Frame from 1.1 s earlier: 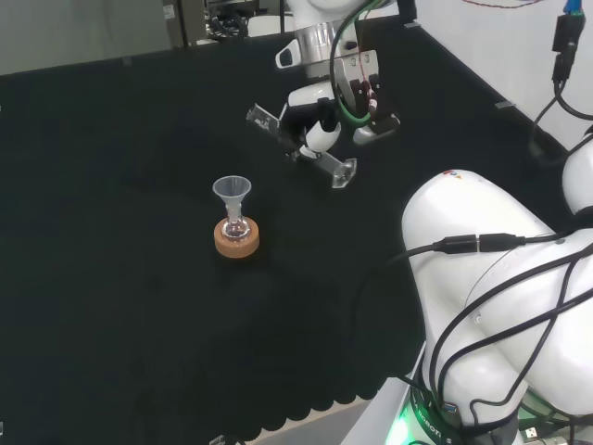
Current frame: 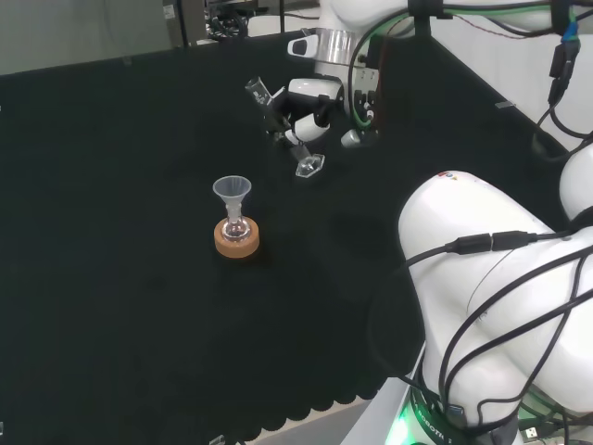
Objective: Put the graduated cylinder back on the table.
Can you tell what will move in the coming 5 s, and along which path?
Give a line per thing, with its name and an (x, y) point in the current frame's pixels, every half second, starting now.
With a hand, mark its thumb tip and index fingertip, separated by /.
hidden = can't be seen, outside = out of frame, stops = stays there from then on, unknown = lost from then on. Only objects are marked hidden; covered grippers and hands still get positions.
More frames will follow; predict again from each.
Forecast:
clear glass graduated cylinder: (284, 127) (274, 129) (265, 131) (260, 133) (260, 136) (261, 138) (262, 139) stops
robot hand: (275, 137)/(269, 123) (266, 140)/(260, 125) (257, 142)/(252, 127) (252, 145)/(247, 129) (253, 147)/(247, 130) (253, 149)/(247, 132) (253, 150)/(248, 133) (254, 151)/(248, 134) (257, 156)/(248, 137) (257, 154)/(247, 123) (262, 145)/(256, 102)

